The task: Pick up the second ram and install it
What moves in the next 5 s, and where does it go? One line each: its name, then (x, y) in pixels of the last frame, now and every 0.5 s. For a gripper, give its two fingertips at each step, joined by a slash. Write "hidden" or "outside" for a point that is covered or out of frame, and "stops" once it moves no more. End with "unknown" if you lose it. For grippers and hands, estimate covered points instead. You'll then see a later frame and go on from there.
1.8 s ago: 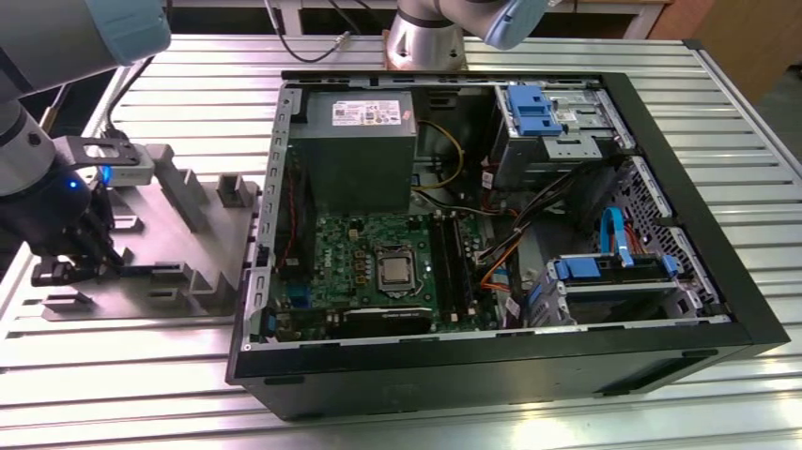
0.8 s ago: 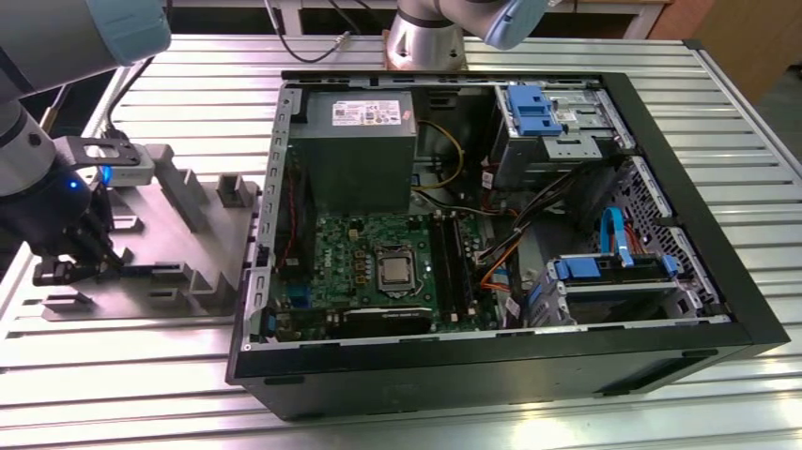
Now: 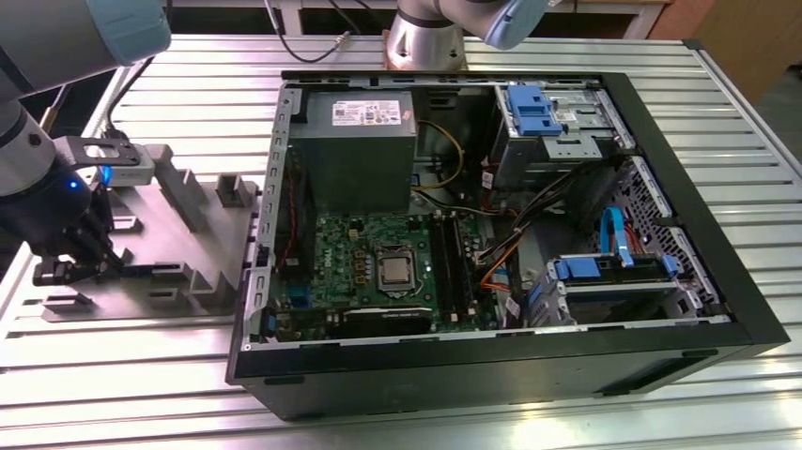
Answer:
blue RAM stick: (122, 271) (121, 271) (120, 270) (119, 269) (119, 269) (119, 269) (119, 269) (119, 269) (115, 265) (109, 259) (102, 251)
gripper: (107, 284)/(107, 286) (107, 284)/(107, 286) (107, 284)/(107, 286) (106, 283)/(106, 285) (104, 282)/(104, 283) (104, 281)/(104, 283) (104, 281)/(104, 283) (104, 282)/(104, 283) (101, 279)/(100, 280) (94, 273)/(94, 274) (86, 265)/(85, 267)

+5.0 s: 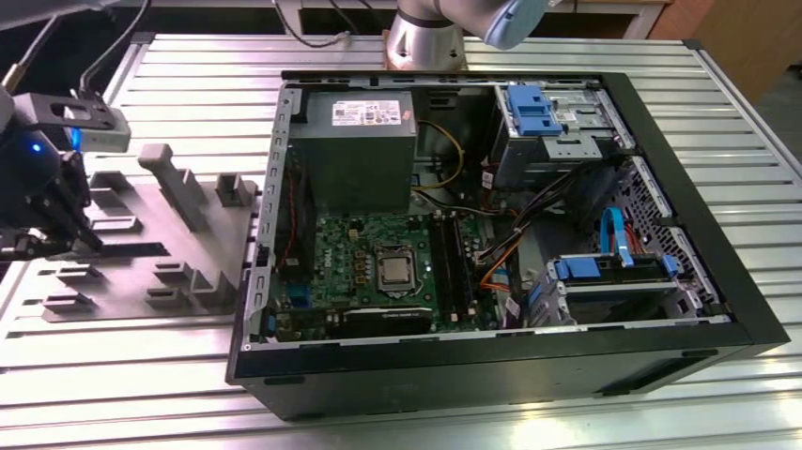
blue RAM stick: (102, 251) (94, 241) (85, 231) (77, 221) (68, 211) (58, 200) (48, 188) (31, 172) (16, 154) (1, 134) (7, 134)
gripper: (86, 265)/(85, 267) (76, 256)/(75, 258) (65, 246)/(64, 248) (55, 238)/(55, 239) (43, 226)/(42, 228) (32, 215)/(31, 217) (18, 202)/(17, 204) (2, 187)/(1, 188) outside outside outside

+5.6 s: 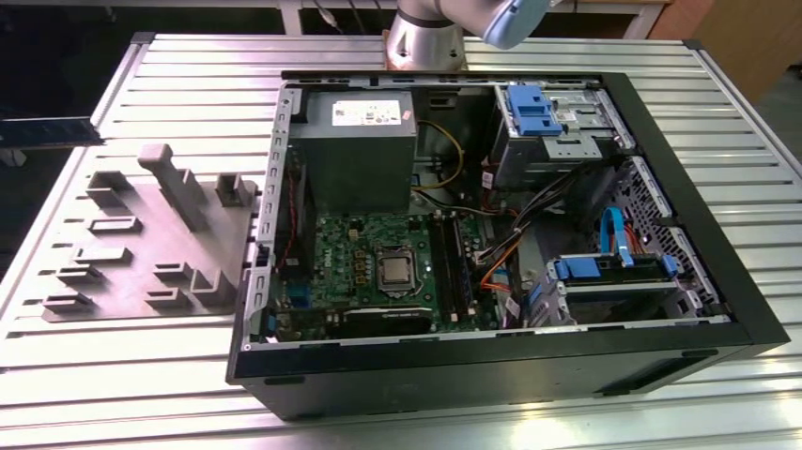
blue RAM stick: (14, 134) (42, 133) (71, 133) (101, 132) (133, 131) (158, 130) (185, 130) (214, 129) (242, 128) (271, 128) (299, 127)
gripper: outside (9, 146)/(8, 148) (41, 145)/(40, 147) (72, 144)/(71, 146) (103, 143)/(102, 145) (133, 143)/(132, 144) (163, 142)/(162, 143) (193, 141)/(192, 142) (221, 140)/(221, 142) (250, 139)/(249, 141) (278, 139)/(277, 140)

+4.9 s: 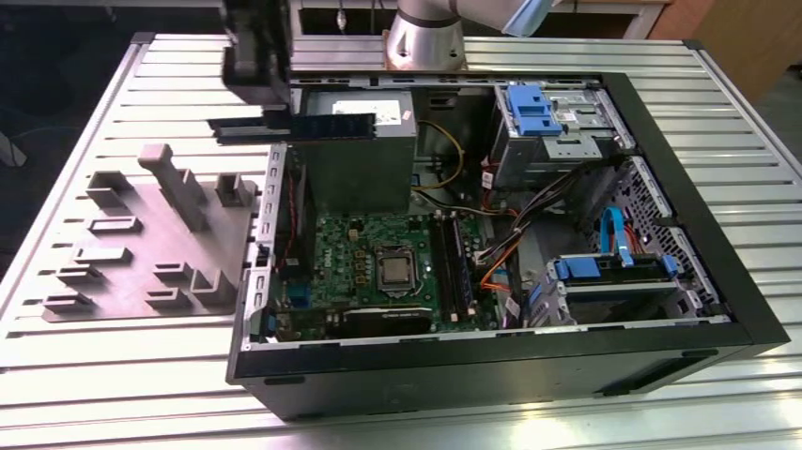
blue RAM stick: (293, 127) (320, 127) (347, 127) (374, 126) (404, 125) (413, 127) (416, 130) (416, 136) (416, 144) (415, 151) (414, 158)
gripper: (272, 139)/(272, 140) (300, 138)/(300, 140) (327, 137)/(327, 139) (355, 137)/(355, 138) (380, 136)/(380, 137) (398, 135)/(398, 137) (399, 136)/(399, 137) (399, 143)/(399, 145) (398, 151)/(399, 152) (398, 158)/(398, 160) (398, 165)/(398, 166)

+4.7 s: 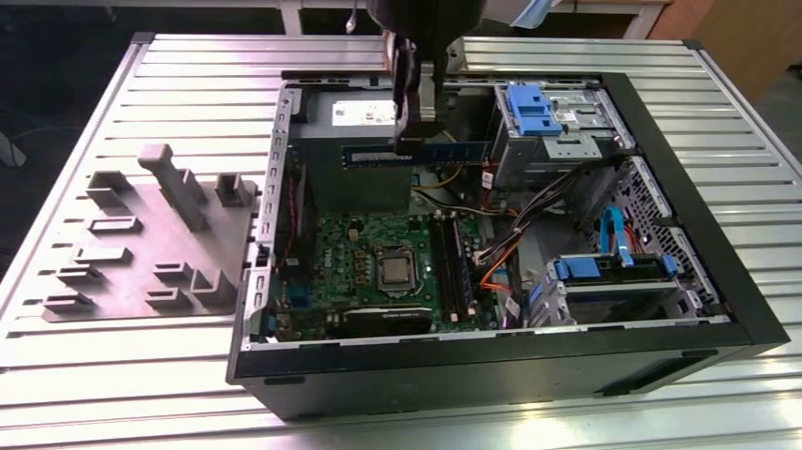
blue RAM stick: (415, 154) (414, 160) (413, 166) (413, 172) (412, 179) (411, 186) (411, 190) stops
gripper: (398, 161)/(398, 162) (397, 168)/(398, 169) (397, 174)/(397, 176) (397, 181)/(397, 182) (396, 187)/(397, 188) (396, 193)/(396, 194) (396, 197)/(396, 198) stops

